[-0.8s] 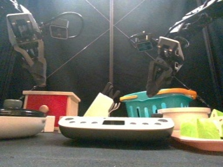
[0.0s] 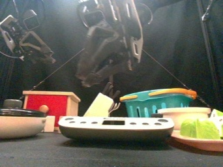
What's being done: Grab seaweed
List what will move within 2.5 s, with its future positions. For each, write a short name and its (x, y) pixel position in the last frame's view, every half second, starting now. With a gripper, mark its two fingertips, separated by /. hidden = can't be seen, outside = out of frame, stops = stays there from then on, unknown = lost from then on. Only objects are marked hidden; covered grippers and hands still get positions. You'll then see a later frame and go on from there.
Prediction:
right gripper: (78, 77)/(85, 86) (13, 89)/(15, 101) outside outside outside outside

